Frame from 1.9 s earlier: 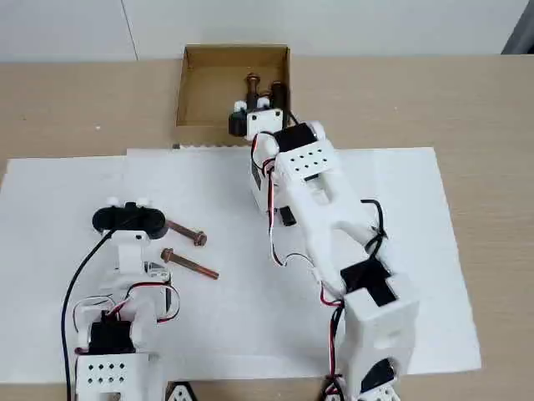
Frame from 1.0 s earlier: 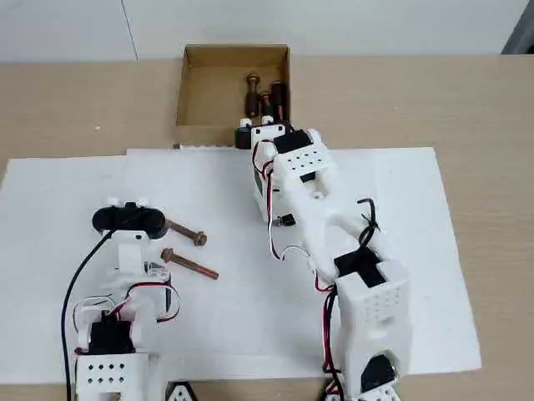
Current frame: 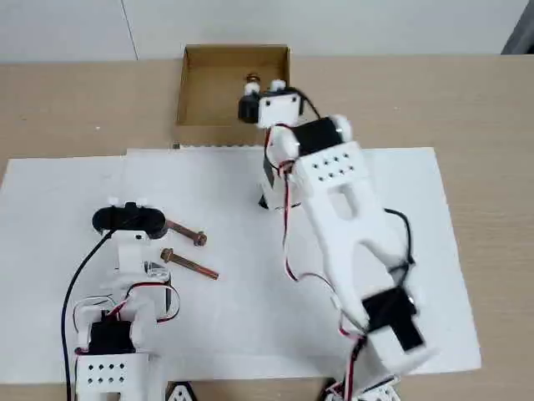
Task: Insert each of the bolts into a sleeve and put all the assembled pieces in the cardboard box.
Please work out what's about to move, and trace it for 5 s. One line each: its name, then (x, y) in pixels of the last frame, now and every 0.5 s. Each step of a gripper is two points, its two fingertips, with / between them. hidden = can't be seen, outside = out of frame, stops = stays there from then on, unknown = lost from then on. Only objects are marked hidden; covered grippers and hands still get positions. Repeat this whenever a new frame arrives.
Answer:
copper-colored bolt: (180, 230) (180, 230) (180, 230) (180, 230) (180, 230) (180, 230) (180, 230) (183, 227) (184, 222) hidden (211, 186)
black sleeve: (266, 198) hidden hidden (370, 249) (366, 244) (365, 242) (365, 242) (365, 242) (366, 241) (368, 243) (373, 261)
left gripper: (145, 262)/(152, 262) (131, 235)/(139, 235) (130, 222)/(139, 224) (148, 223)/(145, 237) (170, 206)/(165, 228) (179, 210)/(174, 236) (185, 218)/(183, 244) (190, 221)/(187, 236) (193, 214)/(192, 226) (203, 191)/(209, 199) (208, 180)/(222, 184)
right gripper: (262, 198)/(278, 200) (313, 205)/(330, 205) (353, 248)/(370, 249) (361, 255)/(379, 256) (357, 250)/(375, 251) (356, 248)/(375, 249) (356, 248)/(375, 249) (356, 248)/(375, 249) (357, 247)/(375, 247) (357, 247)/(377, 247) (353, 257)/(375, 255)

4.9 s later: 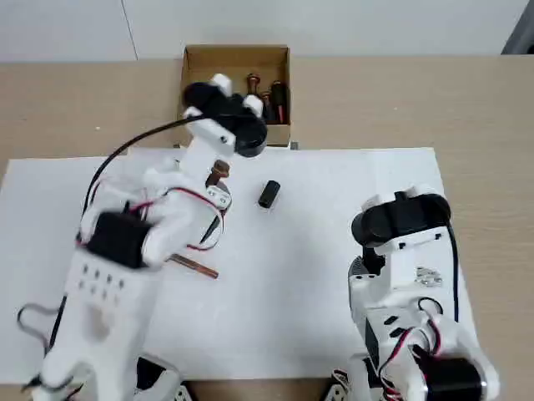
copper-colored bolt: (211, 185) (211, 190) (211, 195) (227, 201) (234, 204) (243, 215) (255, 235) hidden hidden hidden hidden
black sleeve: (373, 261) hidden hidden hidden hidden hidden hidden hidden hidden hidden (300, 217)
left gripper: (209, 180)/(223, 185) (202, 181)/(218, 180) (195, 182)/(214, 176) (211, 188)/(228, 182) (219, 193)/(237, 187) (228, 203)/(245, 199) (237, 222)/(255, 219) (239, 227)/(259, 226) (233, 219)/(259, 224) (206, 217)/(229, 223) (166, 221)/(177, 222)
right gripper: (360, 258)/(383, 257) (324, 251)/(344, 245) (288, 244)/(305, 233) (266, 253)/(283, 240) (257, 255)/(274, 241) (256, 255)/(273, 242) (255, 255)/(272, 242) (256, 255)/(273, 242) (257, 255)/(274, 241) (268, 244)/(286, 233) (285, 226)/(306, 218)

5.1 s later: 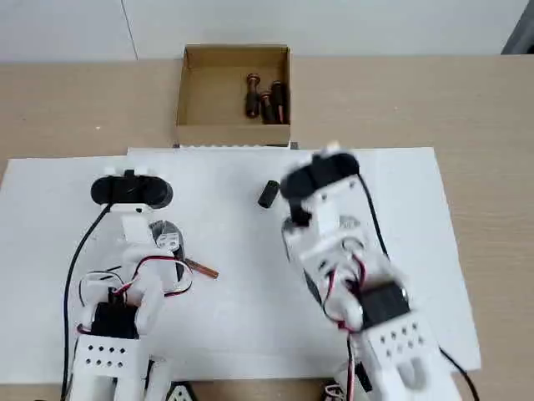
copper-colored bolt: hidden (266, 118) hidden hidden hidden hidden hidden (244, 117) stops
black sleeve: (300, 217) (266, 119) hidden hidden hidden hidden hidden (243, 116) stops
left gripper: (158, 222)/(167, 221) (161, 226)/(169, 226) (162, 236)/(170, 236) stops
right gripper: (289, 222)/(310, 216) (257, 129)/(276, 122) (244, 103)/(259, 93) (239, 119)/(251, 108) (235, 122)/(252, 105) (236, 122)/(255, 103) (238, 117)/(262, 102) (248, 137)/(274, 130) (253, 172)/(281, 171) (252, 189)/(281, 191) (253, 194)/(278, 196)

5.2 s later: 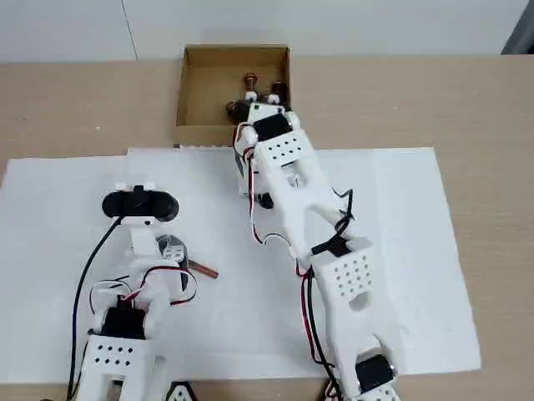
black sleeve: (267, 195) (267, 195) (267, 160) (325, 170) (371, 184) (365, 216) (359, 248) (357, 256) stops
left gripper: (162, 236)/(170, 236) (162, 236)/(170, 236) (165, 236)/(174, 236) (150, 230)/(159, 230) (140, 227)/(149, 227) (149, 238)/(158, 236) (157, 249)/(166, 246) (162, 250)/(172, 245) (166, 247)/(177, 242) (173, 252)/(187, 244) (175, 255)/(192, 244)
right gripper: (254, 195)/(276, 196) (258, 194)/(276, 195) (258, 160)/(276, 162) (314, 173)/(335, 176) (358, 189)/(380, 192) (352, 220)/(375, 223) (347, 250)/(370, 254) (345, 257)/(368, 261) stops

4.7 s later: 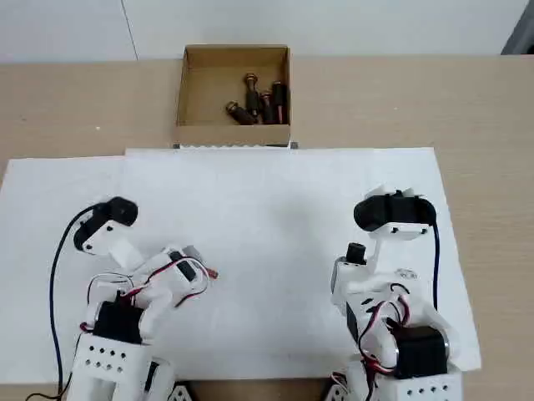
copper-colored bolt: (189, 264) (189, 264) (189, 264) (189, 264) (189, 264) (189, 262) (185, 252) (188, 221) (202, 179) (171, 183) (162, 195)
black sleeve: (355, 256) (355, 256) (354, 257) (354, 257) (354, 257) (354, 257) (354, 257) (354, 255) (355, 253) (358, 254) (321, 253)
left gripper: (176, 256)/(192, 246) (174, 255)/(193, 243) (165, 264)/(189, 247) (166, 267)/(188, 251) (166, 269)/(187, 256) (167, 268)/(186, 257) (168, 255)/(183, 246) (175, 220)/(187, 214) (191, 164)/(203, 160) (160, 173)/(174, 170) (149, 188)/(165, 183)
right gripper: (342, 258)/(365, 261) (342, 258)/(365, 261) (341, 259)/(365, 262) (341, 259)/(365, 262) (341, 259)/(365, 262) (341, 259)/(365, 262) (341, 259)/(365, 262) (342, 256)/(365, 260) (342, 255)/(365, 257) (344, 252)/(367, 253) (311, 253)/(331, 248)

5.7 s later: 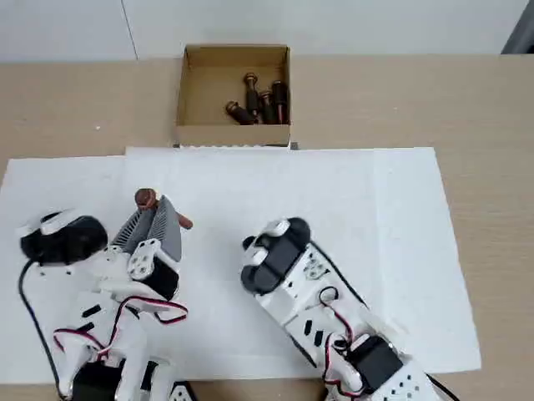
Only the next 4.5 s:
copper-colored bolt: (163, 210) (191, 218) (211, 225) (219, 230) (211, 225) (219, 233) (234, 248) (239, 249) (251, 250) (263, 241)
black sleeve: (256, 249) (247, 252) (241, 255) (240, 256) (240, 254) (240, 255) hidden (239, 249) (249, 248) (259, 237)
left gripper: (146, 206)/(164, 195) (172, 212)/(191, 202) (191, 217)/(211, 208) (199, 222)/(220, 214) (191, 219)/(211, 209) (198, 226)/(219, 218) (214, 236)/(233, 232) (214, 238)/(233, 241) (196, 222)/(223, 227) (153, 211)/(161, 210)
right gripper: (251, 258)/(265, 243) (243, 263)/(256, 247) (237, 266)/(250, 249) (236, 267)/(249, 251) (236, 266)/(249, 249) (236, 266)/(248, 249) (235, 263)/(248, 246) (235, 256)/(248, 239) (242, 253)/(255, 234) (255, 244)/(268, 227)

